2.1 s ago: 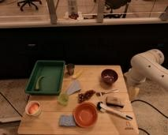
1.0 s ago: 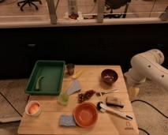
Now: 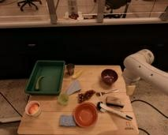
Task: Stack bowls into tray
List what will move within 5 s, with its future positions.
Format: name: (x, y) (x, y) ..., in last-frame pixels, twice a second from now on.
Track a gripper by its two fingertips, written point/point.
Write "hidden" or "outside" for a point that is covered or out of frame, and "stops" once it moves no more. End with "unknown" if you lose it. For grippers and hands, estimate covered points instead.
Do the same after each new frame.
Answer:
robot's right gripper: (128, 96)/(122, 78) (127, 94)/(120, 77) (126, 92)/(118, 76) (125, 90)/(117, 75) (124, 89)/(115, 75) (124, 88)/(114, 74) (123, 88)/(113, 75) (123, 88)/(112, 75) (122, 88)/(111, 76) (122, 88)/(110, 76) (121, 88)/(110, 77)

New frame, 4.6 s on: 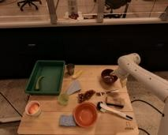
dark purple bowl: (109, 77) (109, 77) (109, 77) (109, 77) (109, 76) (110, 75) (108, 75) (107, 77) (106, 78) (104, 79) (103, 80)
robot's right gripper: (122, 88)/(110, 76) (121, 88)/(110, 77) (121, 88)/(109, 78) (117, 86)/(112, 81) (116, 83)/(115, 82) (116, 81)/(115, 80) (116, 81)/(115, 80) (115, 82)/(114, 82) (114, 84)/(113, 83) (113, 86)/(111, 85) (112, 87)/(110, 86)

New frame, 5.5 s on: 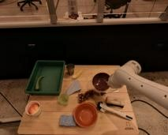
dark purple bowl: (101, 82) (100, 84) (98, 86) (97, 87) (95, 91) (94, 94) (92, 96) (90, 99) (89, 101) (87, 101) (86, 102)
robot's right gripper: (110, 88)/(109, 87) (109, 90)/(107, 89) (108, 92)/(106, 91) (107, 94)/(104, 92) (105, 97)/(103, 96) (104, 100)/(103, 99) (102, 102)/(101, 102) (101, 105)/(99, 104) (100, 106)/(98, 105) (98, 106)/(97, 106) (97, 106)/(96, 106)

